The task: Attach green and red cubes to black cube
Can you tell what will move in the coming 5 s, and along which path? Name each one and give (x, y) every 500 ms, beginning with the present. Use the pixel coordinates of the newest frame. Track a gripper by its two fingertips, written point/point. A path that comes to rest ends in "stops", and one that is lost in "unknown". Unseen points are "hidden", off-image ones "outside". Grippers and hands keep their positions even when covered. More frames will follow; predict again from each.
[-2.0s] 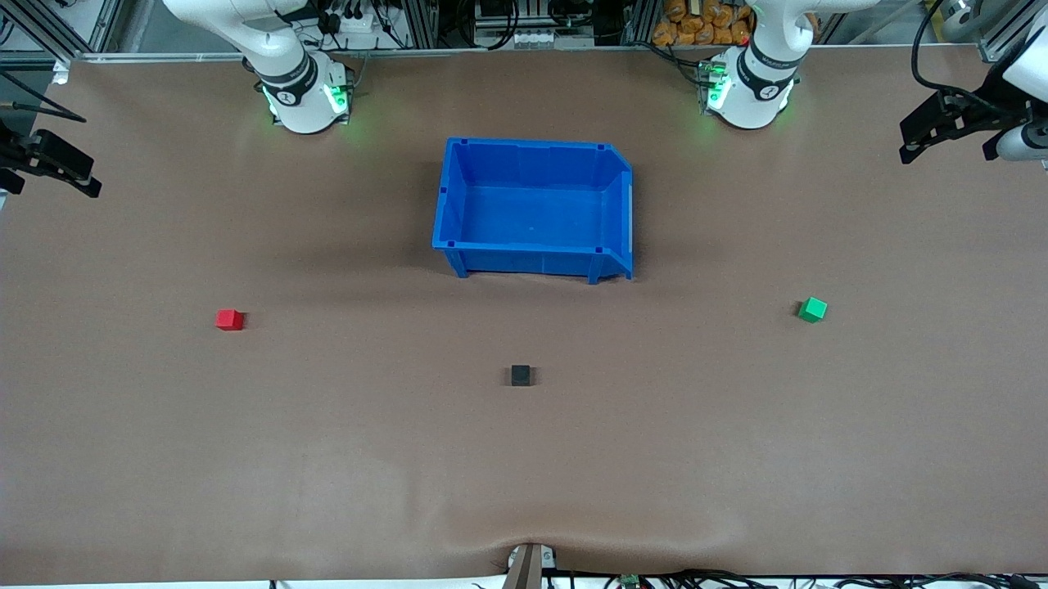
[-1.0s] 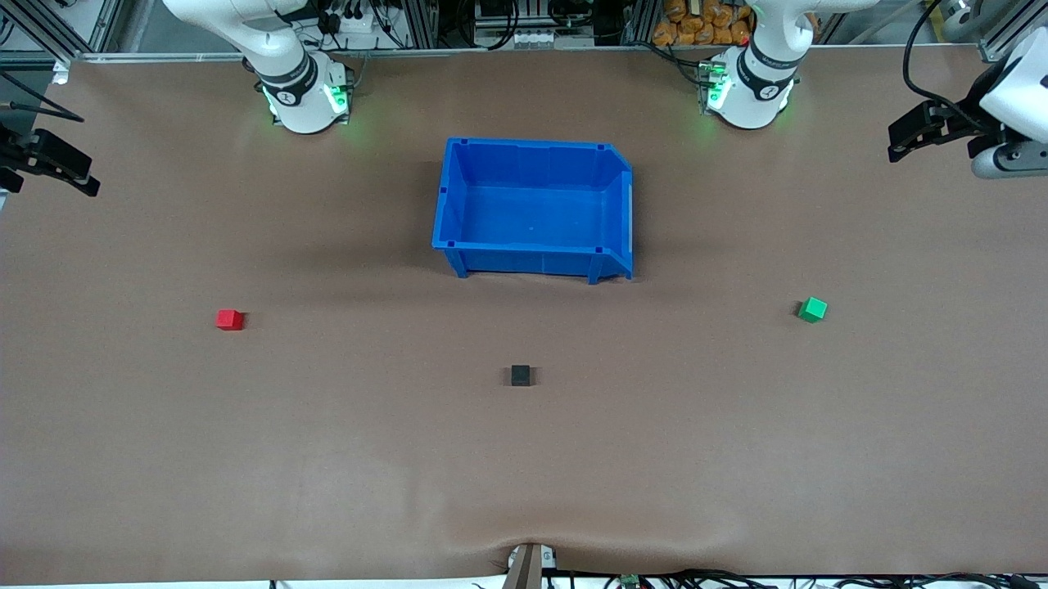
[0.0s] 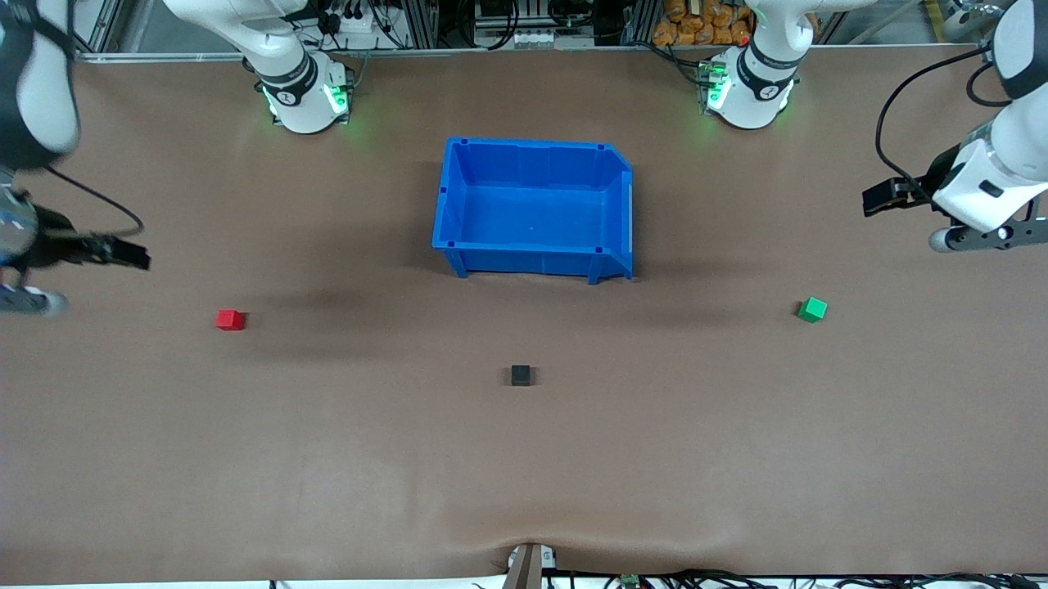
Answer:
red cube: (231, 321) (231, 321) (231, 321) (234, 322) (253, 328) (321, 343) (422, 363) (482, 363) (499, 368) (513, 371) (514, 371)
robot's left gripper: (871, 214)/(934, 207) (856, 233)/(914, 225) (852, 248)/(907, 240) (833, 266)/(883, 260) (822, 279)/(868, 272) (813, 298)/(856, 293) (810, 294)/(851, 301) (813, 295)/(847, 308) (809, 310)/(843, 324) (803, 311)/(834, 325) (804, 313)/(828, 324)
robot's right gripper: (85, 259)/(146, 264) (160, 298)/(209, 303) (202, 316)/(243, 317) (219, 315)/(241, 314) (231, 320)/(248, 322) (332, 324)/(344, 337) (428, 355)/(432, 373) (487, 357)/(487, 375) (503, 361)/(502, 379) (520, 358)/(517, 382) (497, 360)/(499, 403)

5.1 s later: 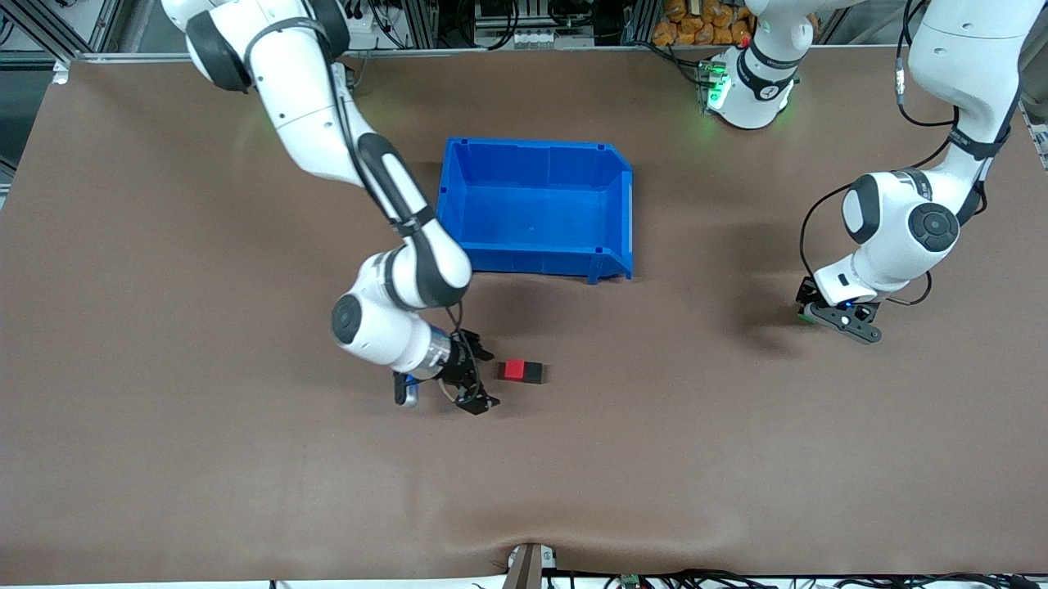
green cube: (812, 309) hidden hidden hidden hidden (731, 331) (684, 355) (637, 373) (593, 380) (567, 376) (563, 374)
robot's left gripper: (804, 314)/(828, 325) (802, 316)/(823, 325) (804, 317)/(821, 325) (823, 319)/(843, 324) (789, 321)/(808, 317) (735, 348)/(751, 337) (685, 364)/(697, 349) (656, 388)/(665, 371) (595, 387)/(601, 370) (577, 383)/(580, 366) (572, 379)/(573, 362)
robot's right gripper: (491, 360)/(496, 402) (364, 364)/(384, 402) (237, 402)/(275, 420) (117, 327)/(166, 338) (70, 295)/(121, 306) (33, 228)/(91, 237) (58, 194)/(116, 198) (33, 189)/(100, 190) (20, 199)/(89, 201) (24, 204)/(93, 205) (28, 203)/(97, 203)

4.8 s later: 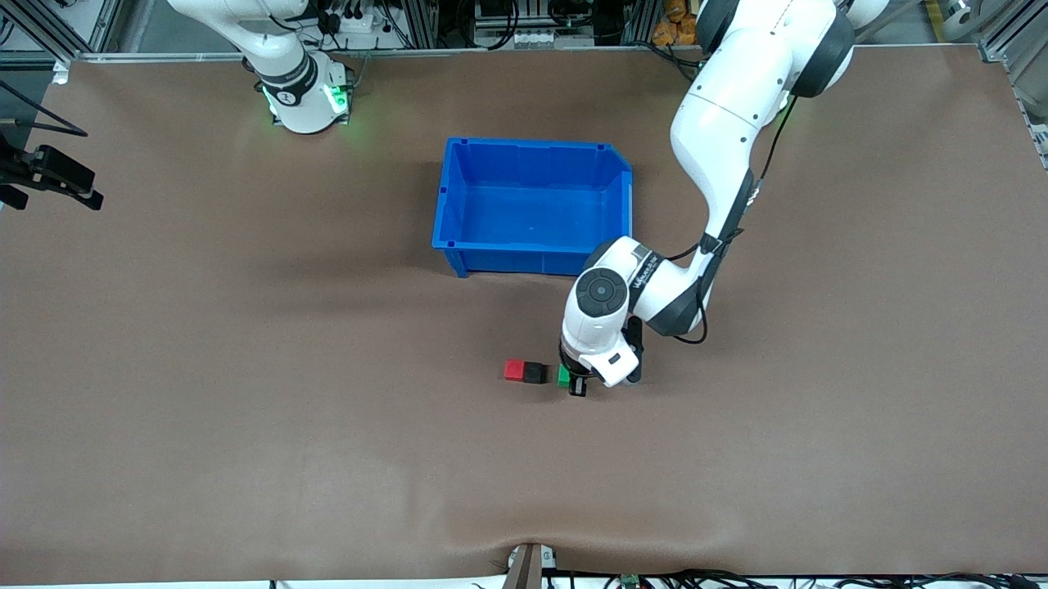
robot's left gripper: (576, 382)/(577, 364) (568, 377)/(569, 360) (563, 385)/(563, 368) (563, 385)/(563, 368) (559, 376)/(559, 358) (559, 373)/(559, 354) (572, 382)/(571, 339) (616, 370)/(625, 320) (712, 335)/(739, 285) (877, 289)/(918, 246) (942, 246)/(997, 211)

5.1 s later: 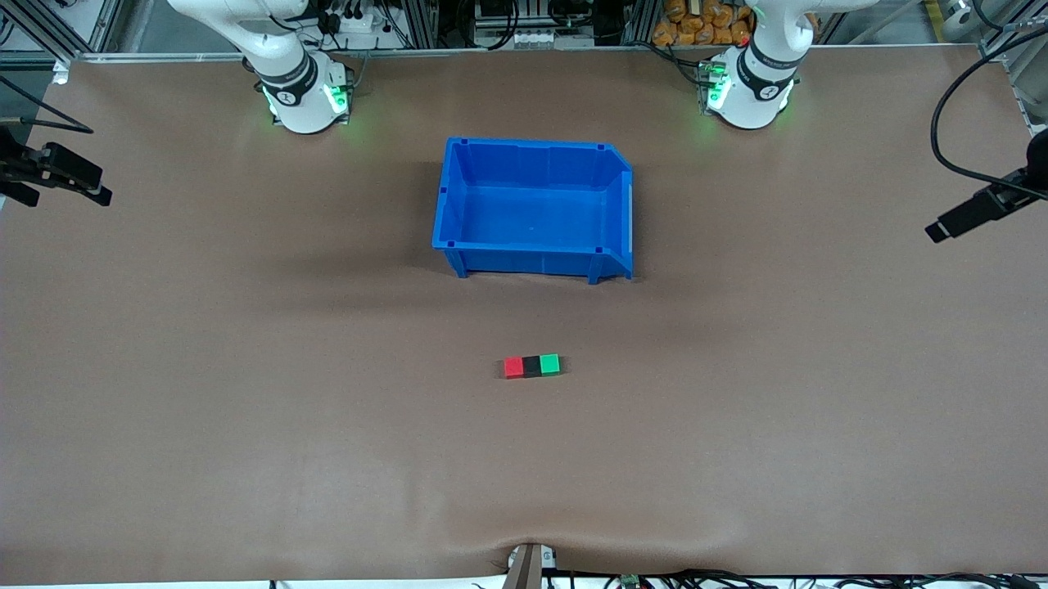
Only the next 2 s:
robot's left gripper: (939, 238)/(997, 206) (913, 201)/(976, 179) (913, 177)/(981, 162) stops

